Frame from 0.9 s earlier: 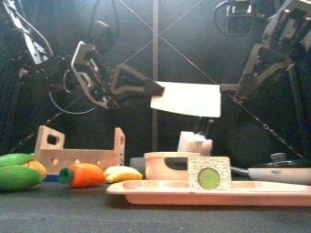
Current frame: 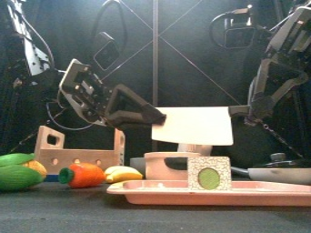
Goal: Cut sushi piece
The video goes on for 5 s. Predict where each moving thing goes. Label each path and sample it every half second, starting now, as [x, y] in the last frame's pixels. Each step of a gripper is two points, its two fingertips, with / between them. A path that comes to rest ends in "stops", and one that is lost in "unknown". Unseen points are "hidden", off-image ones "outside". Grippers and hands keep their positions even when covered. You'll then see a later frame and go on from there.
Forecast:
toy cleaver with white blade and black handle: [200, 124] [202, 128] [204, 132] [204, 132] [202, 127] [203, 132] [204, 137] [204, 146] [207, 155] [208, 164] [210, 167]
left gripper: [165, 119]/[162, 117] [167, 125]/[164, 123] [168, 131]/[165, 129] [168, 131]/[165, 129] [166, 124]/[163, 122] [167, 130]/[164, 128] [168, 136]/[165, 134] [168, 143]/[165, 140] [171, 149]/[168, 147] [172, 159]/[169, 156] [175, 161]/[172, 159]
right gripper: [253, 122]/[246, 121] [256, 123]/[248, 123] [258, 125]/[251, 125] [259, 125]/[251, 124] [258, 122]/[250, 122] [258, 125]/[249, 124] [258, 131]/[250, 130] [259, 144]/[252, 142] [264, 157]/[256, 154] [266, 167]/[258, 164] [269, 169]/[261, 166]

